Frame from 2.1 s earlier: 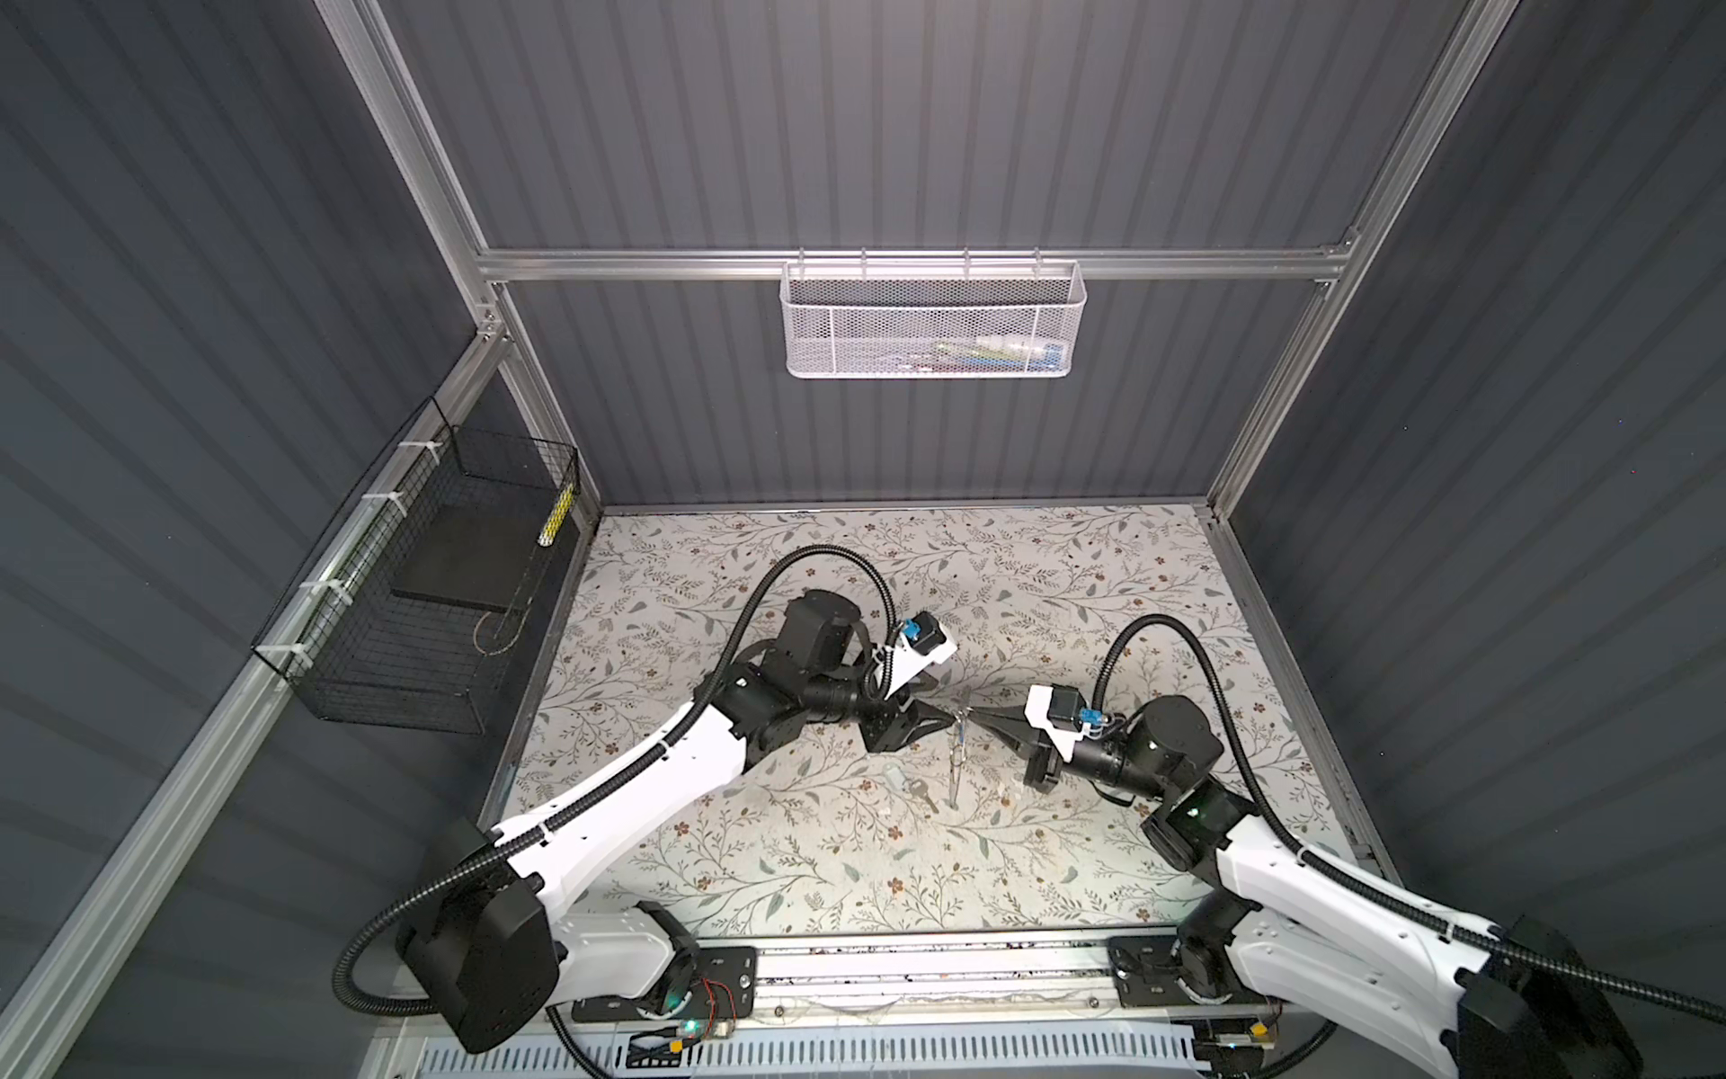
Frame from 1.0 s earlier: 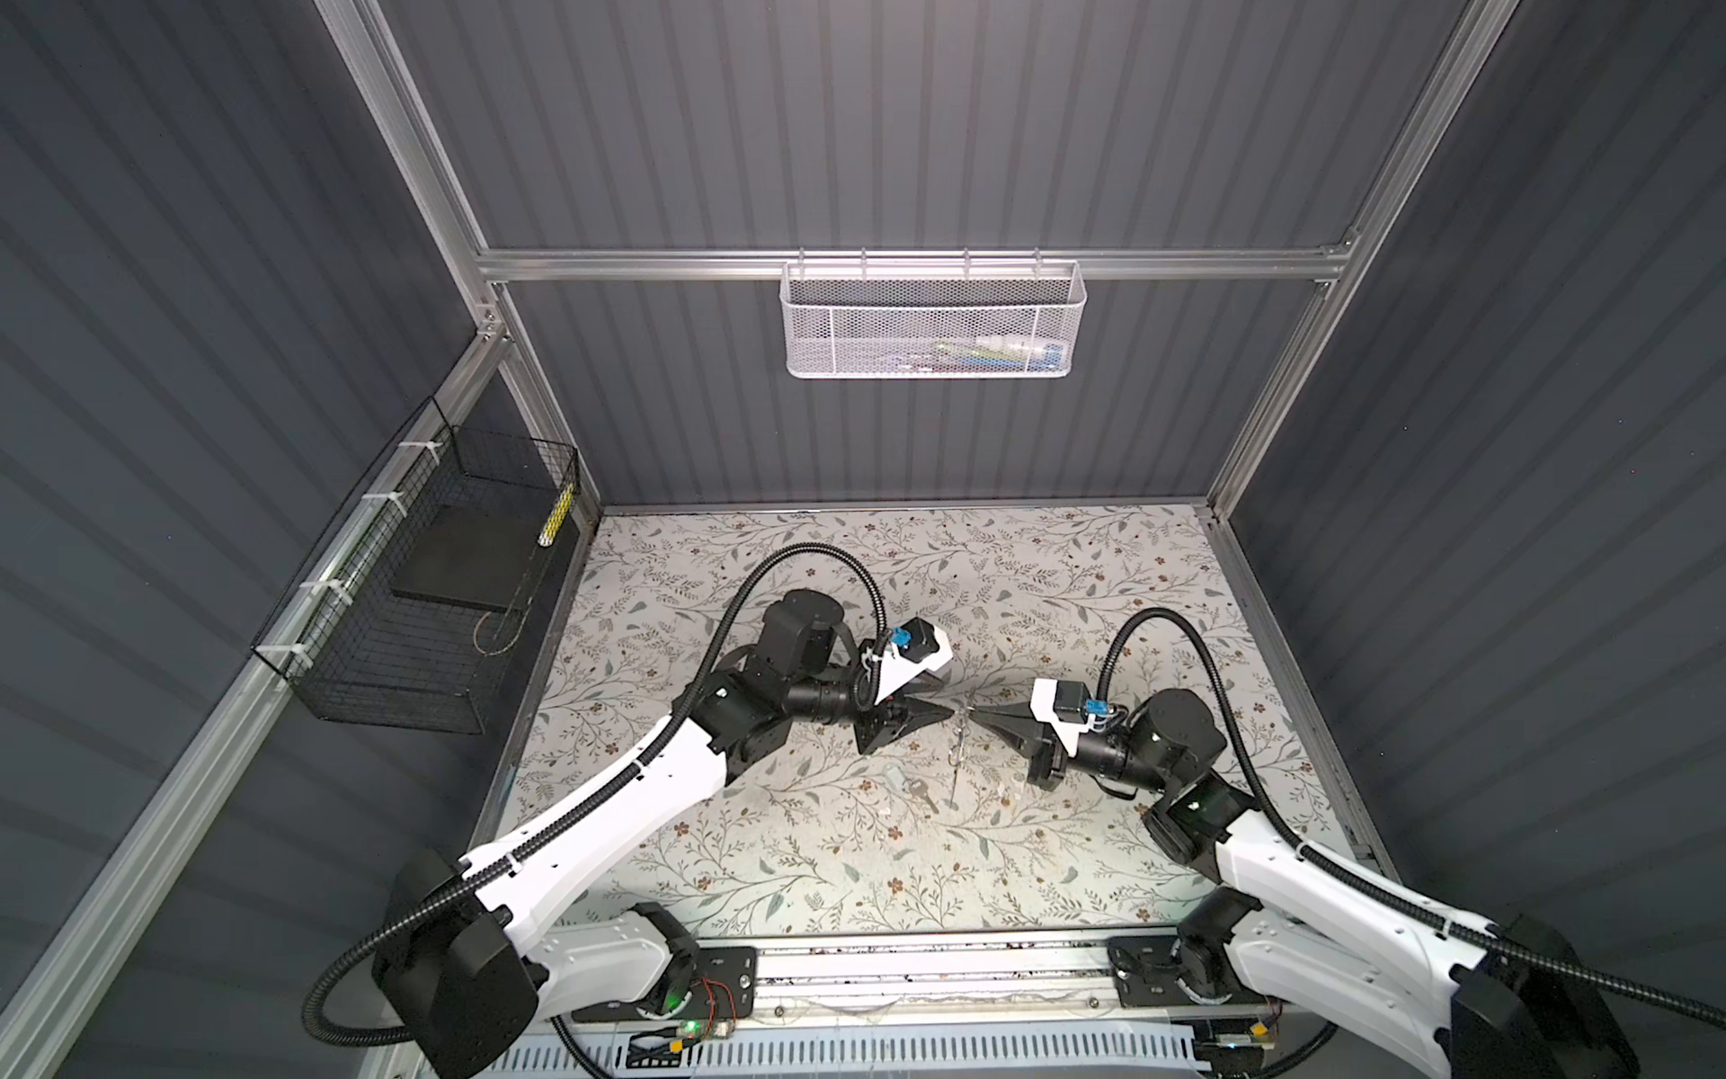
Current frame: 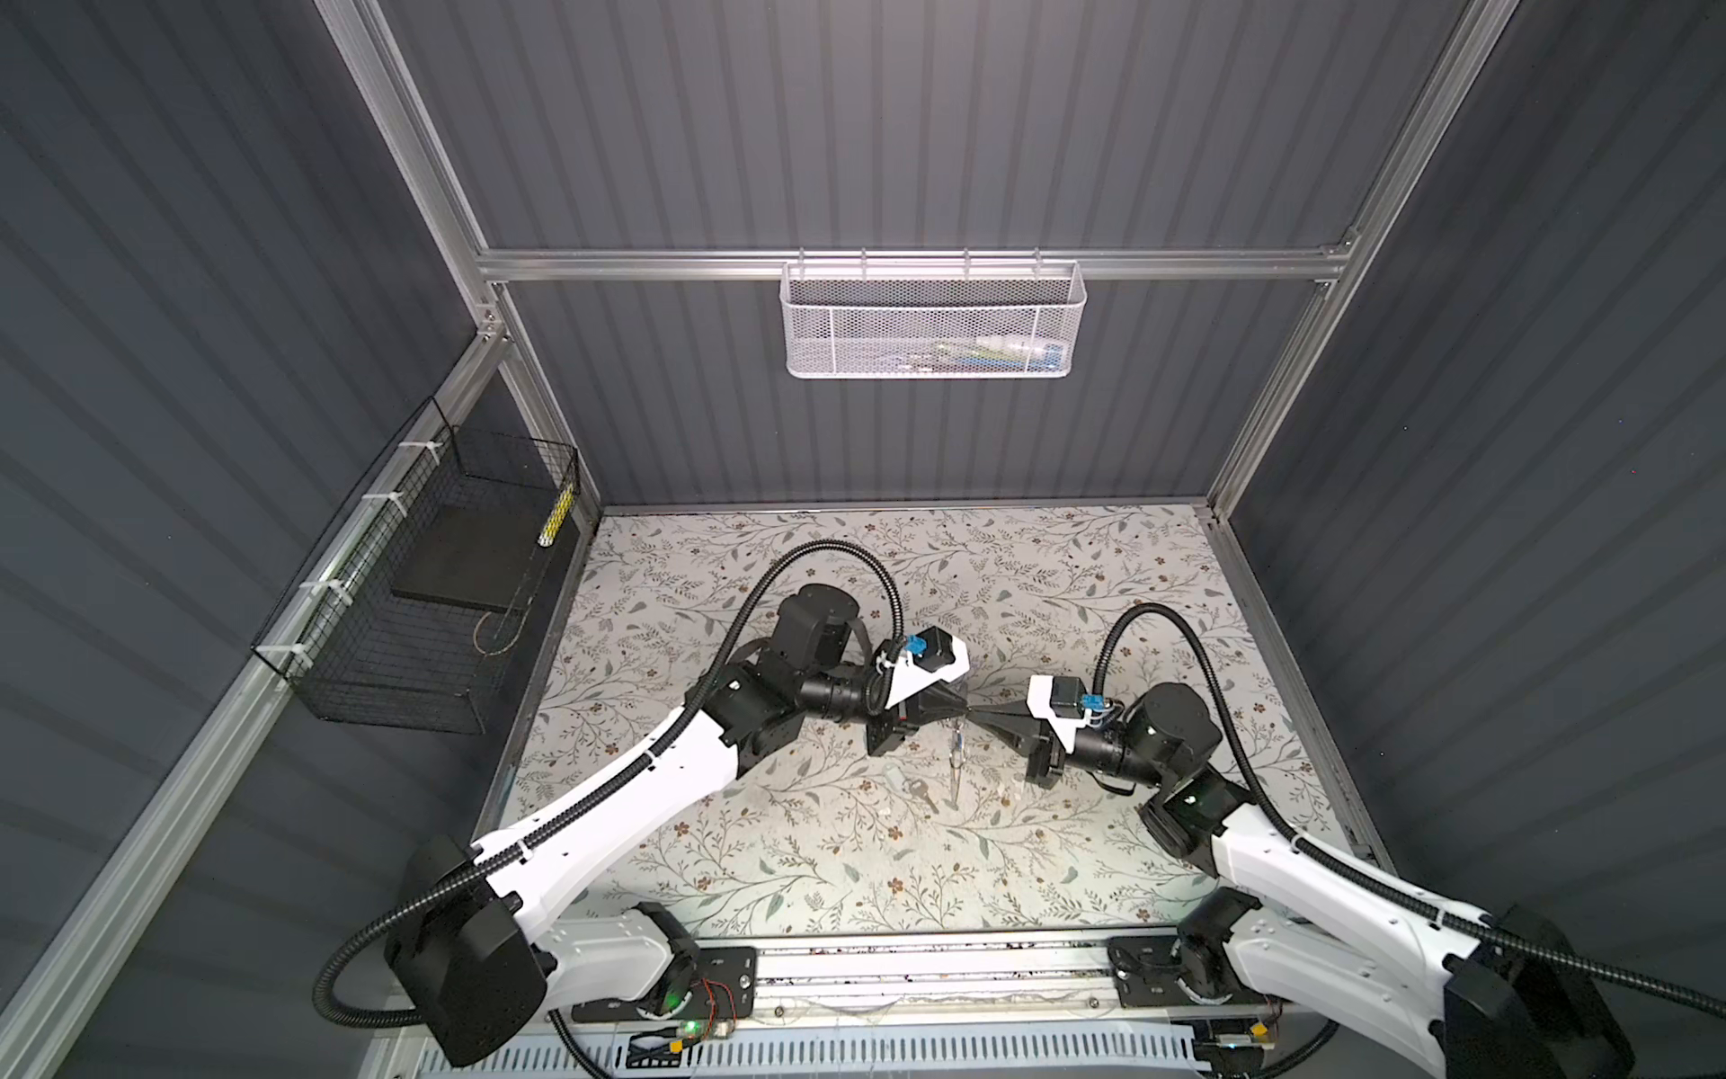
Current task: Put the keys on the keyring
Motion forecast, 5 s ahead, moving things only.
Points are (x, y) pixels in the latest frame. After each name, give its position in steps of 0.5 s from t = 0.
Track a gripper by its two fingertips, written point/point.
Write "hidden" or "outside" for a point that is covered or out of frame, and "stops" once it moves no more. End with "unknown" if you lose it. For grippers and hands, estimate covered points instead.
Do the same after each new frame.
large metal keyring: (955, 745) (957, 745) (957, 745) (960, 736) (954, 732) (952, 735) (954, 726) (957, 721) (961, 717) (967, 713) (975, 705)
blue-headed key: (955, 745) (955, 745) (957, 745) (957, 731) (952, 727) (950, 730) (951, 713) (954, 704) (956, 699) stops
robot's left gripper: (964, 706)/(964, 709) (963, 708)/(964, 720) (961, 715)/(961, 716) (960, 702)/(960, 702) (960, 701)/(960, 701) (957, 703)/(958, 710) (929, 675)/(942, 707) (940, 684)/(954, 712) (953, 698)/(968, 729) (952, 684)/(971, 714) (934, 665)/(961, 693)
robot's right gripper: (967, 713)/(967, 713) (967, 715)/(967, 715) (967, 716)/(967, 716) (974, 706)/(979, 687) (968, 702)/(973, 686) (965, 703)/(965, 703) (966, 695)/(966, 694) (967, 686)/(967, 686) stops

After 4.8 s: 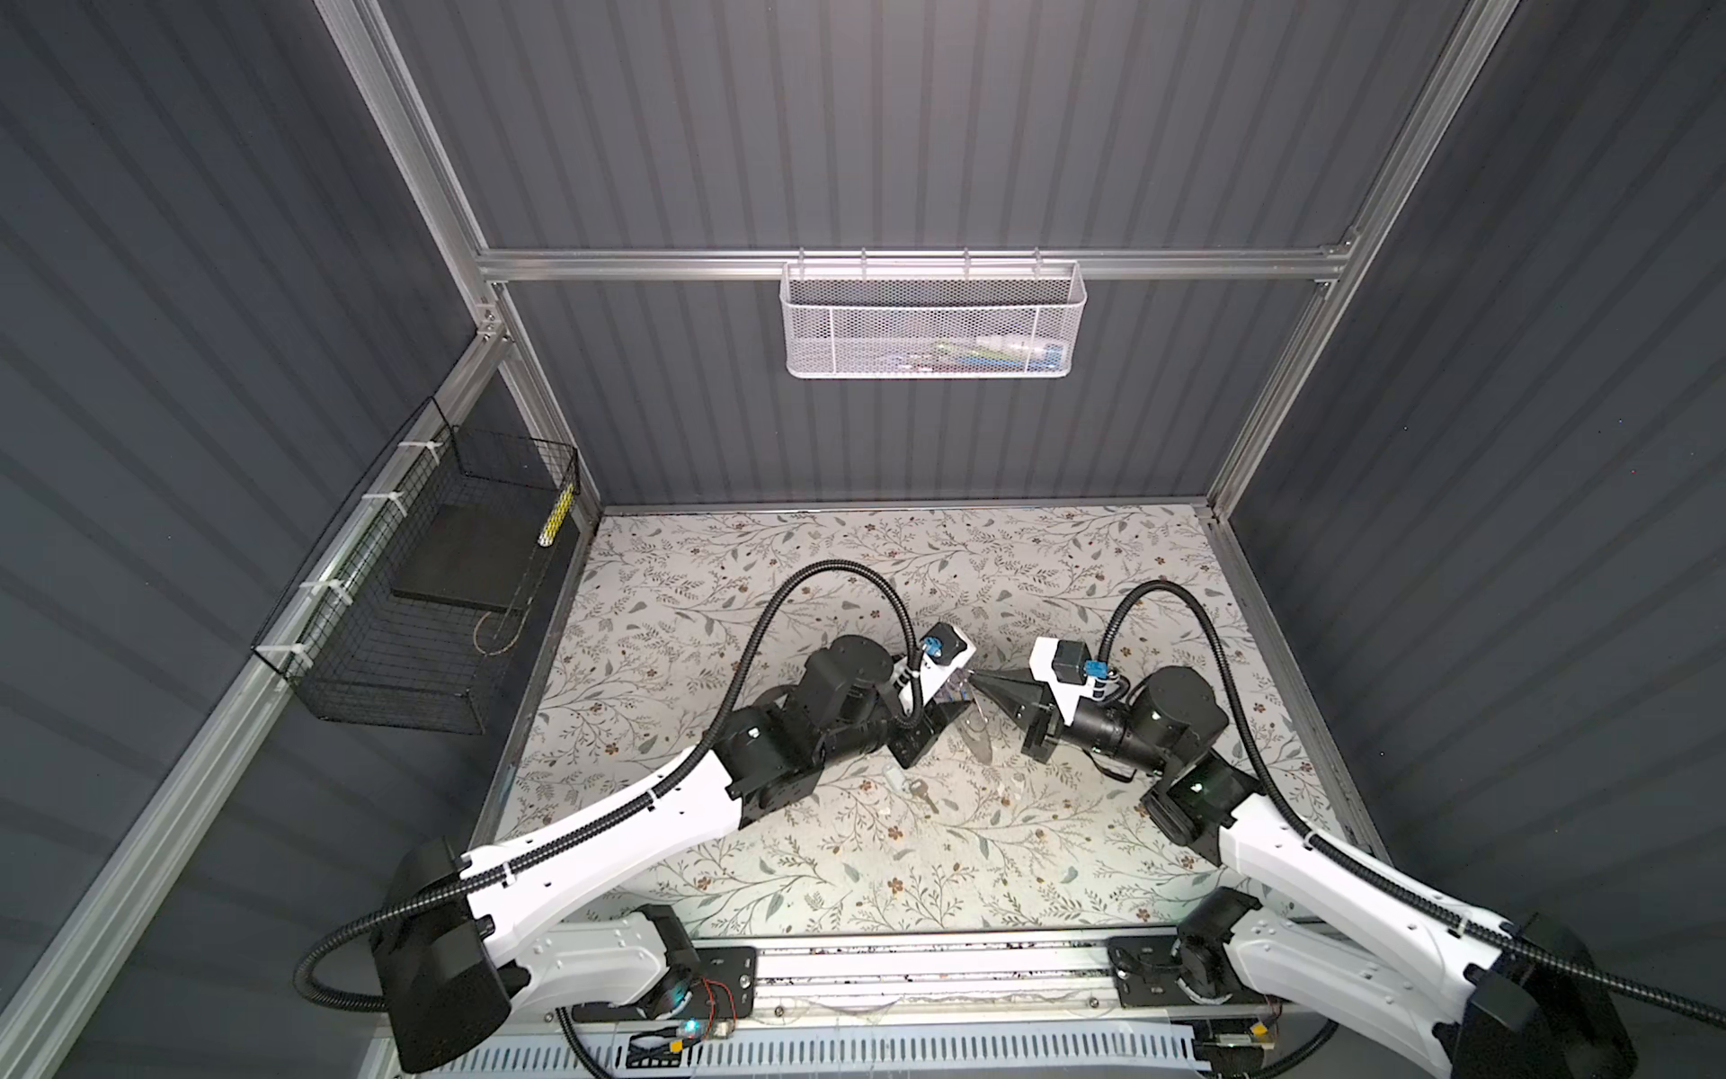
robot's left gripper: (942, 673)/(965, 701) (942, 663)/(972, 692) (956, 669)/(981, 689) (953, 663)/(976, 681) (952, 671)/(982, 695) (959, 668)/(989, 691) (966, 670)/(985, 685) (970, 682)/(985, 695) (978, 688)/(985, 696) (978, 699)/(992, 717) (937, 669)/(964, 703)

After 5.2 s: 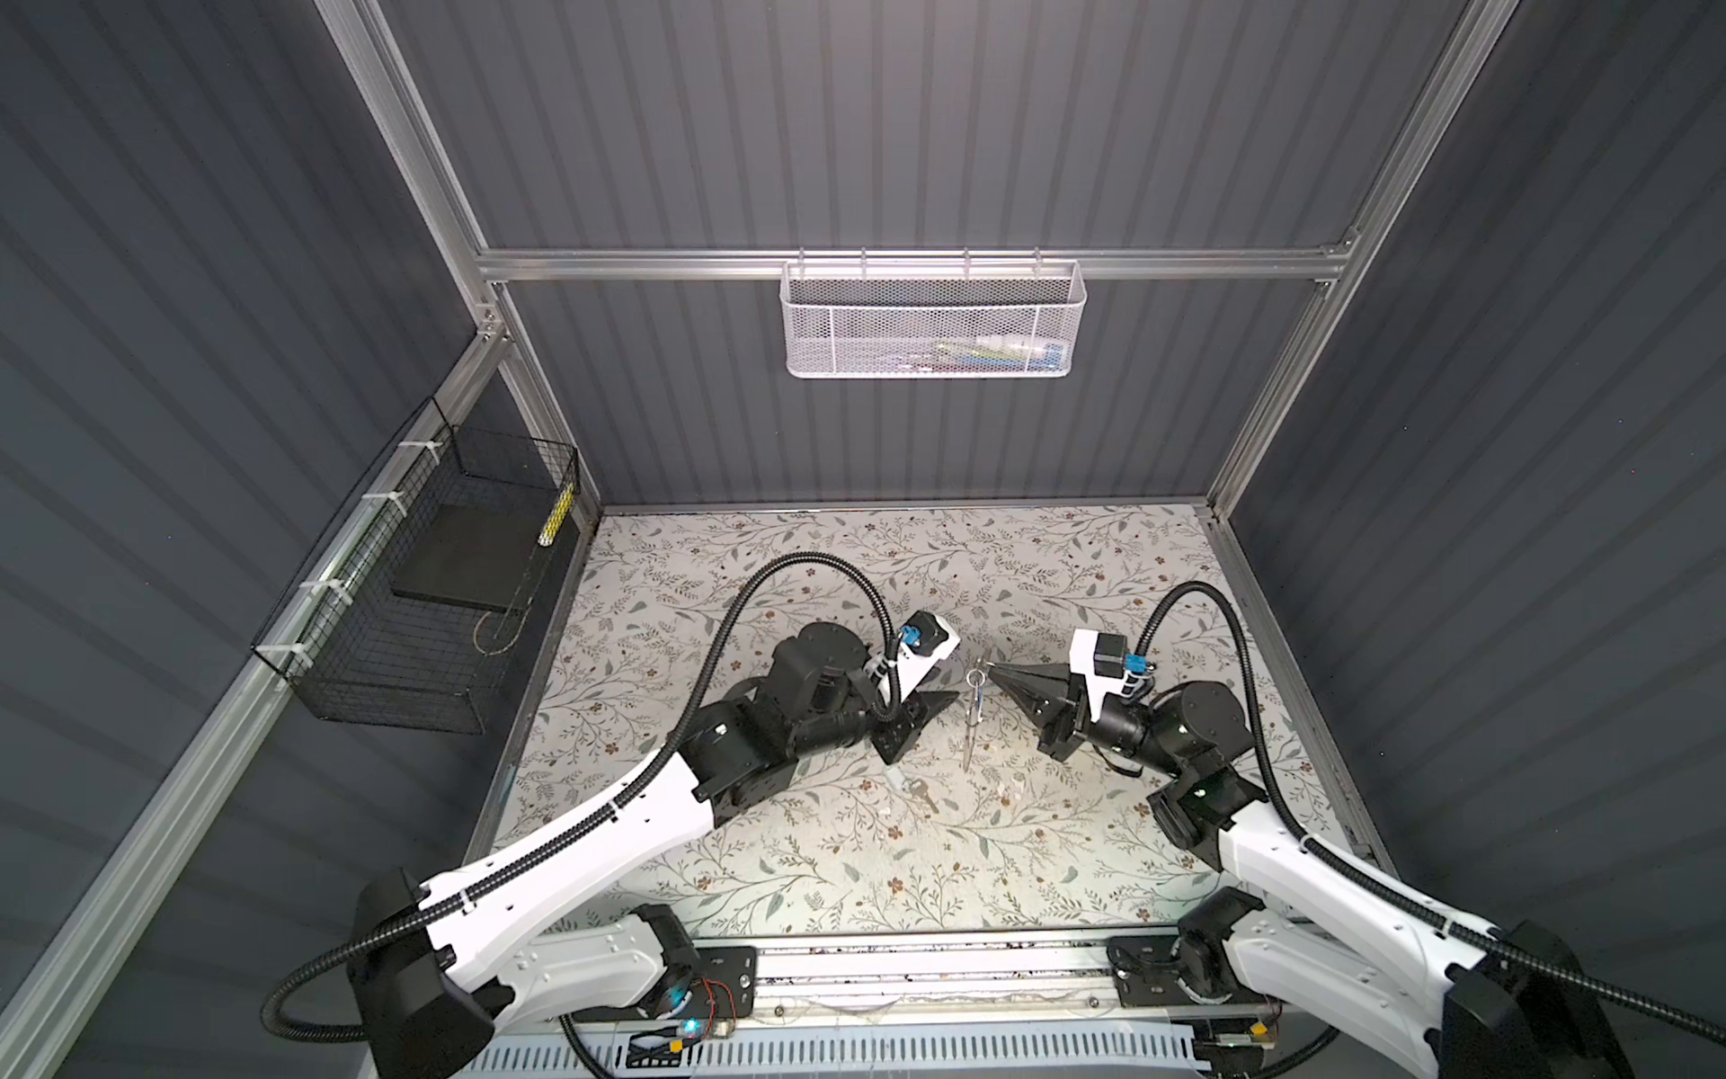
large metal keyring: (971, 709) (976, 712) (979, 712) (982, 715) (979, 715) (979, 715) (987, 712) (1004, 705) (1006, 698) (954, 708) (961, 711)
robot's left gripper: (937, 672)/(953, 693) (954, 650)/(963, 661) (951, 659)/(967, 679) (950, 659)/(967, 679) (949, 655)/(965, 672) (964, 672)/(972, 680) (973, 683)/(973, 683) (978, 683)/(979, 683) (981, 674)/(989, 684) (930, 650)/(949, 687) (953, 650)/(962, 680)

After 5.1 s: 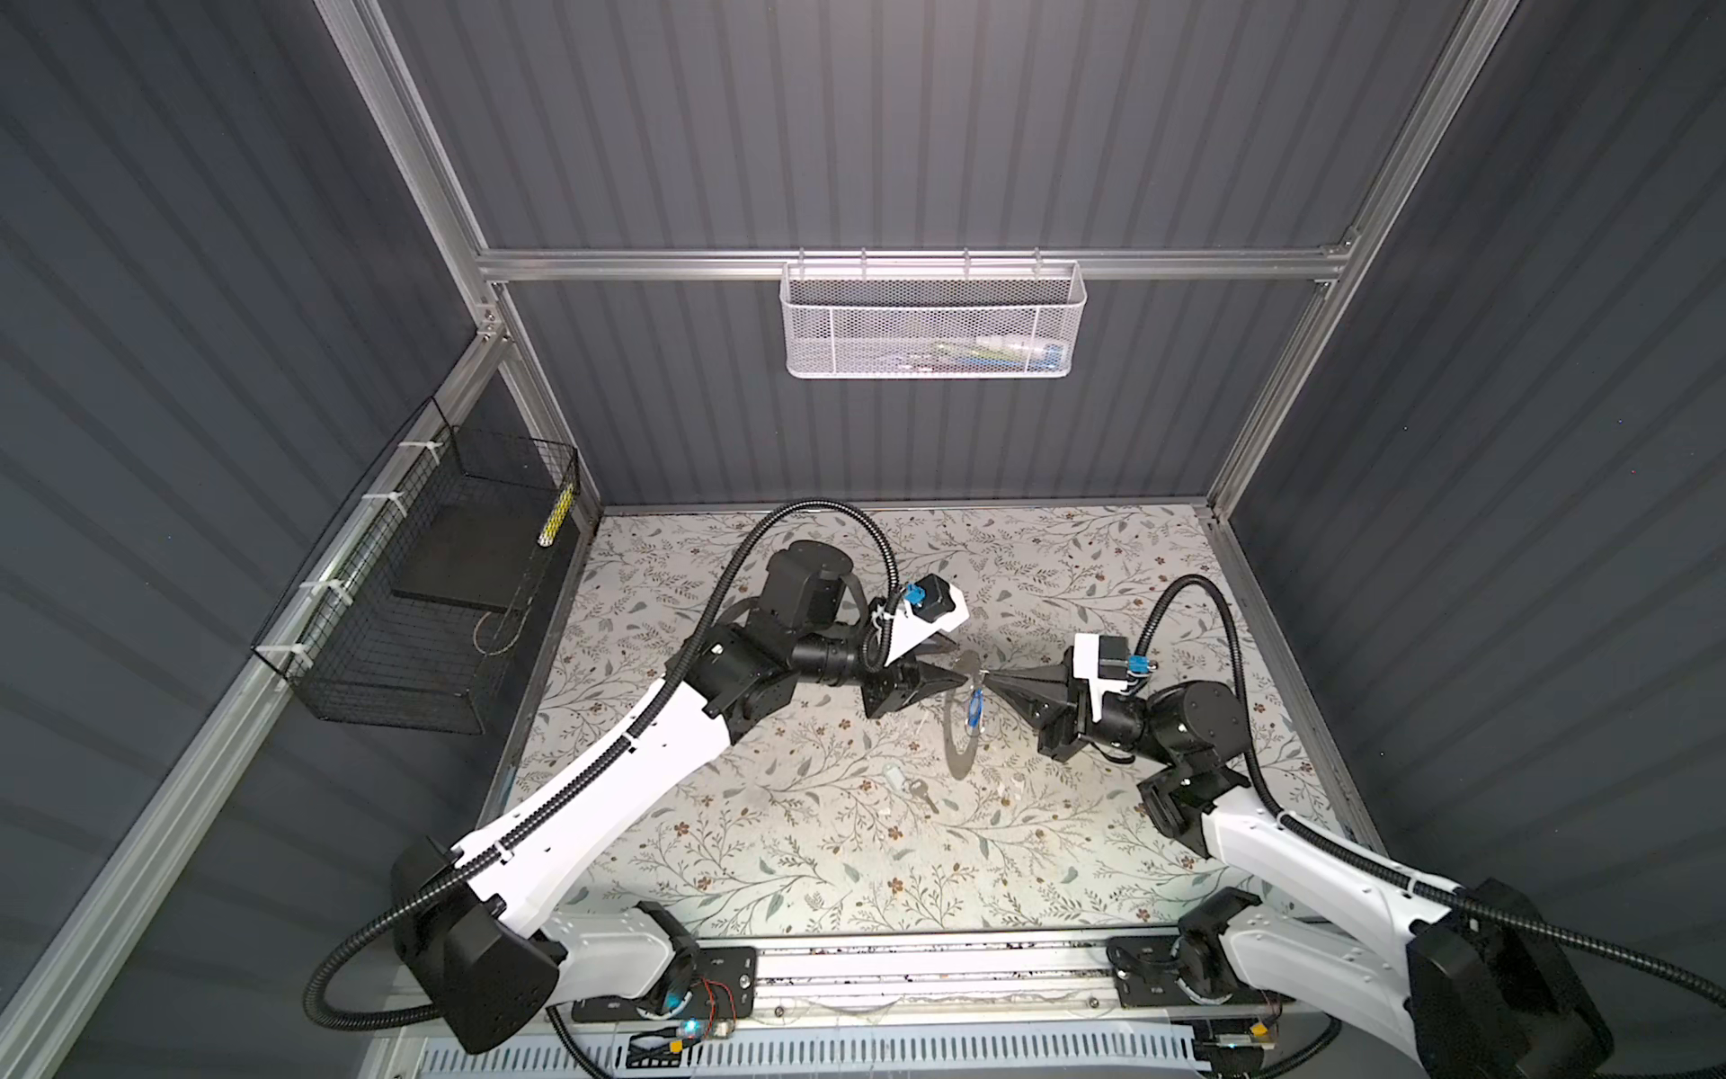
robot's left gripper: (956, 650)/(965, 681) (967, 661)/(971, 685) (979, 672)/(979, 676) (976, 656)/(976, 656) (973, 660)/(973, 661) (983, 684)/(983, 684) (977, 695)/(977, 695) (976, 698)/(976, 699) (973, 708)/(973, 711) (952, 654)/(963, 693) (940, 667)/(958, 700)

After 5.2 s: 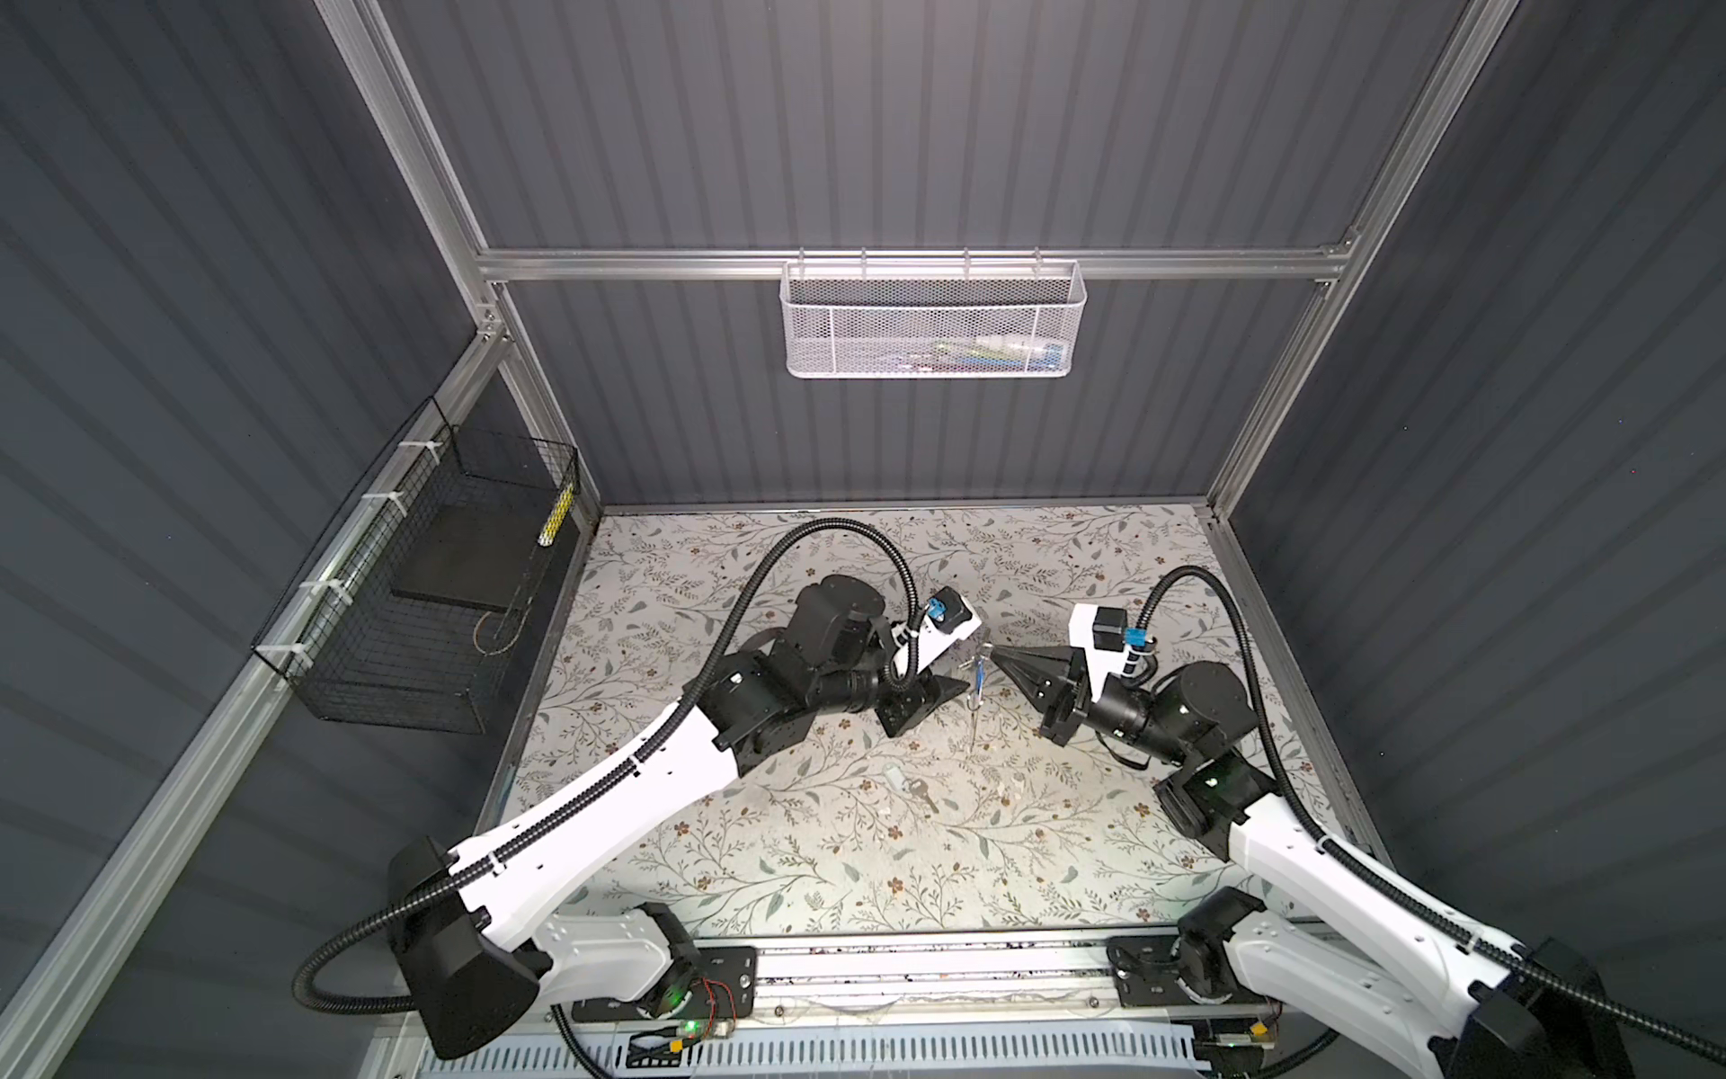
blue-headed key: (976, 674) (984, 674) (989, 677) (993, 683) (992, 691) (985, 701) (986, 708) (982, 709) (967, 705) stops
robot's left gripper: (947, 655)/(965, 687) (967, 655)/(974, 666) (984, 670)/(984, 670) (996, 676)/(996, 678) (952, 647)/(971, 685) (956, 652)/(966, 676) (970, 665)/(975, 680) (979, 675)/(979, 676) stops

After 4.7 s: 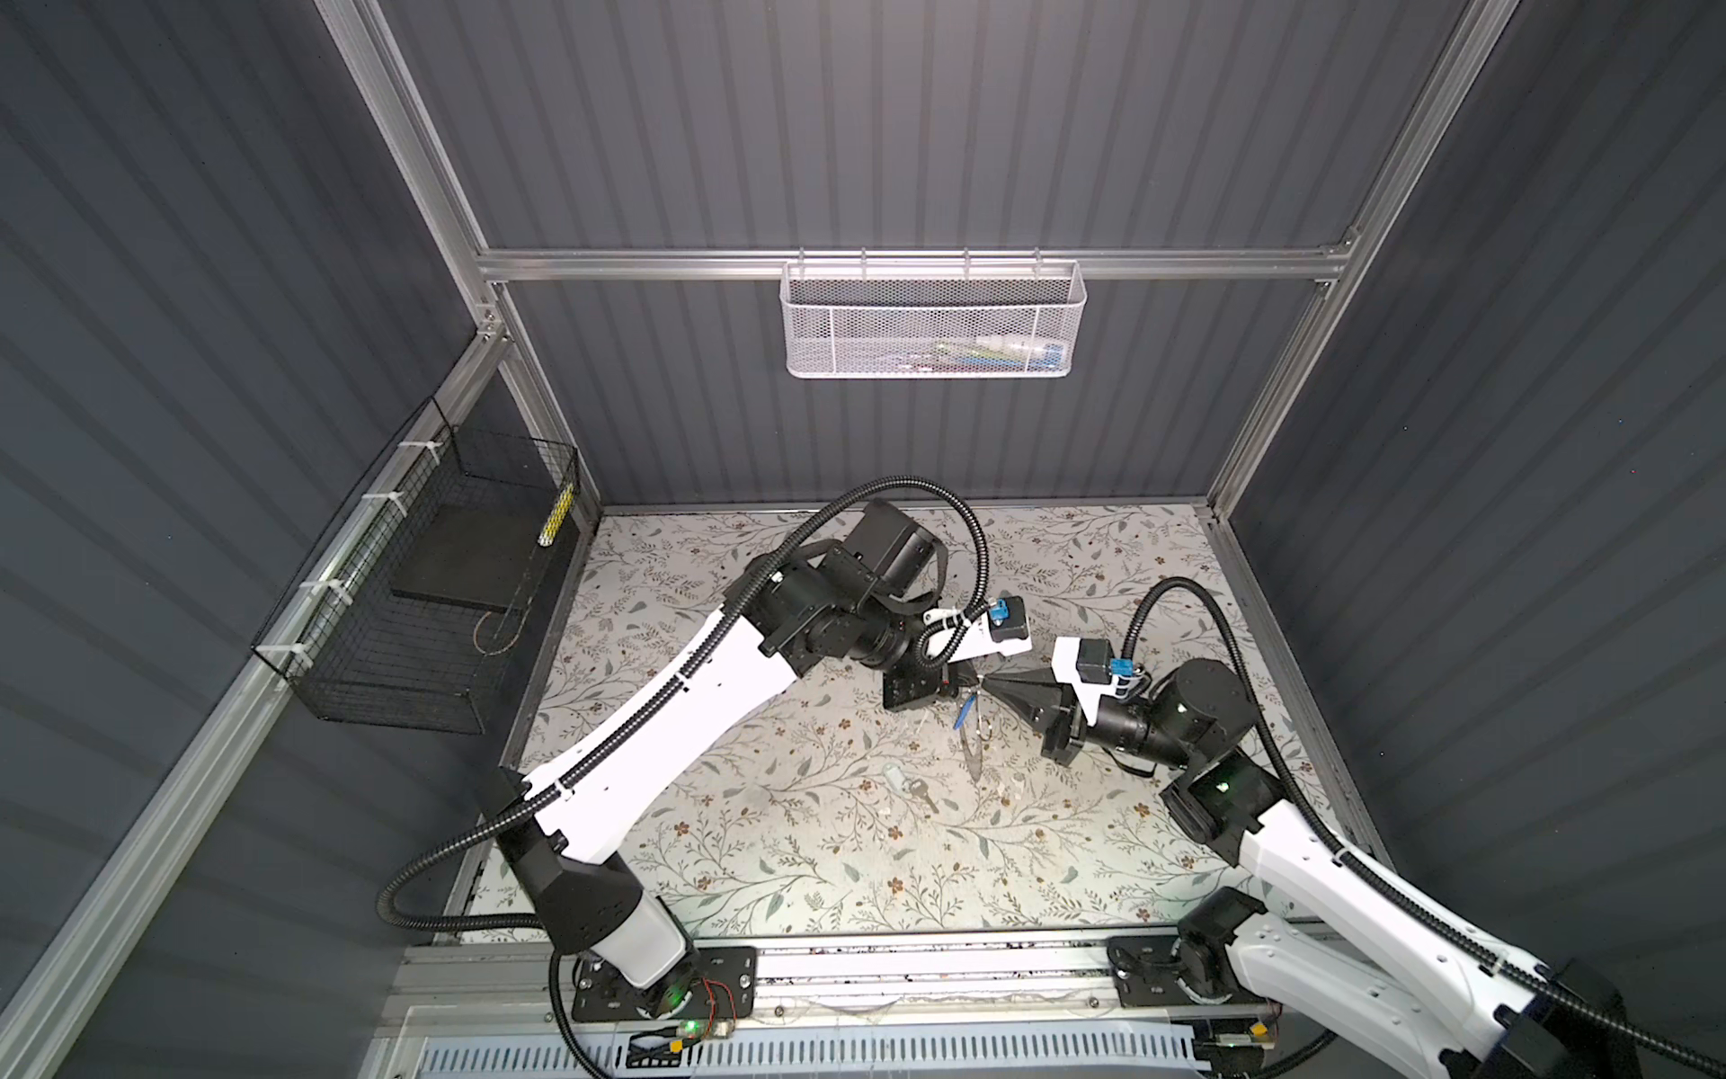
robot's left gripper: (974, 684)/(974, 684) (975, 686)/(975, 687) (949, 667)/(957, 707) (951, 678)/(963, 713) (968, 683)/(973, 697) (983, 693)/(984, 695) (988, 692)/(990, 701) (942, 647)/(954, 681) (967, 657)/(972, 678) (977, 672)/(979, 682) (977, 674)/(977, 674)

